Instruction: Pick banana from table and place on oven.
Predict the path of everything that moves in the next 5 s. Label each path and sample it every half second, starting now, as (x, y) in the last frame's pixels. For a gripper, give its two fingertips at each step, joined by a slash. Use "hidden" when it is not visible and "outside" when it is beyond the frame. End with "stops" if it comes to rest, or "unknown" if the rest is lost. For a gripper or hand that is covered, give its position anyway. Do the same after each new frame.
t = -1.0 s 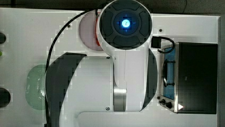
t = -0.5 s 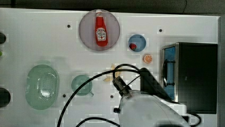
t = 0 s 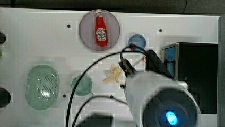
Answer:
peeled yellow toy banana: (113, 74) (113, 74) hidden hidden hidden hidden hidden hidden (167, 51) hidden hidden
gripper: (141, 88)/(127, 68) (127, 84)/(116, 70) (124, 83)/(114, 70) (122, 84)/(113, 73) (114, 81)/(109, 75) (114, 78)/(111, 74) (118, 80)/(114, 75) (139, 64)/(133, 57) (192, 71)/(186, 64) (204, 86)/(199, 81) (212, 85)/(199, 75)

